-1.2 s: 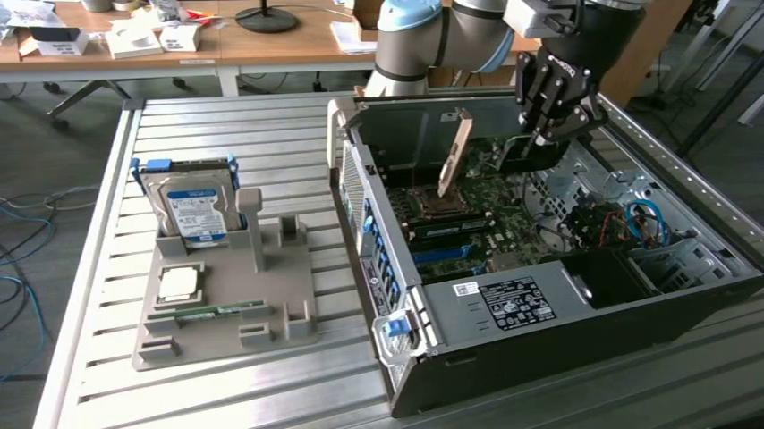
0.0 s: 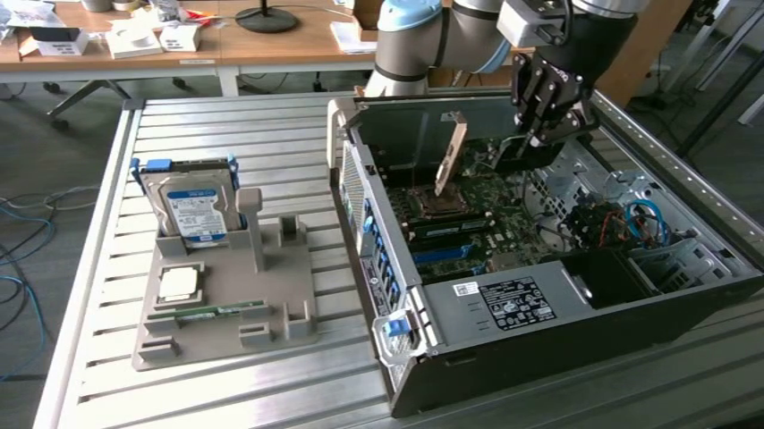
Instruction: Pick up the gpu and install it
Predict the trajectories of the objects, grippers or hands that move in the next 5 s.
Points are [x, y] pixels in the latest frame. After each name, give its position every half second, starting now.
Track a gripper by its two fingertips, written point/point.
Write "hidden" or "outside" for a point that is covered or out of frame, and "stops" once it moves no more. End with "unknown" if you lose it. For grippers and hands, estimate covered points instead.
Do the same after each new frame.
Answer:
green graphics card: [498, 155] [498, 156] [498, 156] [496, 161] [493, 165] [489, 170] [487, 173] [485, 175] [484, 178] [482, 181] [480, 185]
gripper: [518, 144]/[525, 153] [519, 145]/[525, 154] [519, 147]/[525, 156] [516, 151]/[522, 160] [513, 156]/[518, 165] [508, 160]/[514, 170] [505, 165]/[510, 174] [502, 170]/[508, 179] stops

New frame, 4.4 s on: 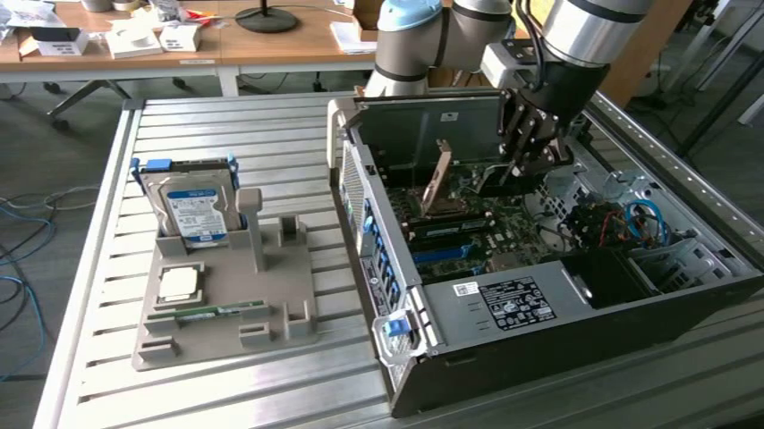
green graphics card: [482, 180] [480, 185] [478, 188] [477, 191] [475, 193] [474, 196] [473, 198] [471, 201] [470, 202] stops
gripper: [502, 171]/[507, 180] [501, 174]/[506, 184] [499, 179]/[504, 188] [497, 181]/[502, 190] [496, 183]/[501, 192] [495, 187]/[500, 196] [494, 189]/[499, 198] [493, 190]/[498, 199] stops

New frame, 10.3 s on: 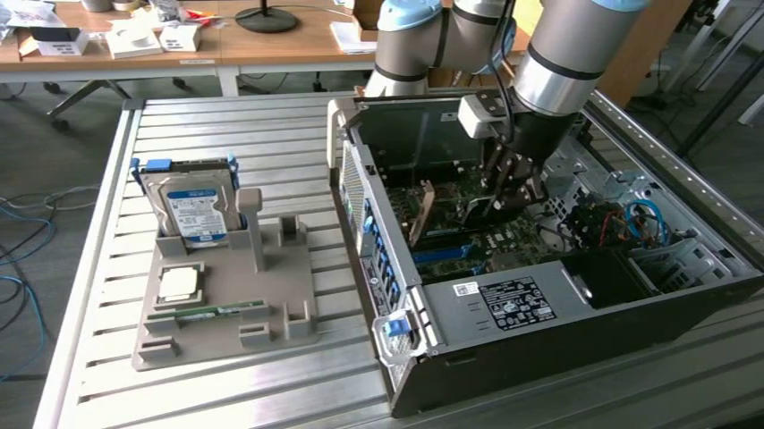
gripper: [485, 203]/[490, 212] [484, 206]/[489, 215] [483, 208]/[488, 217] [483, 208]/[488, 218] [479, 209]/[484, 218] [477, 210]/[482, 219] [474, 210]/[479, 219] stops

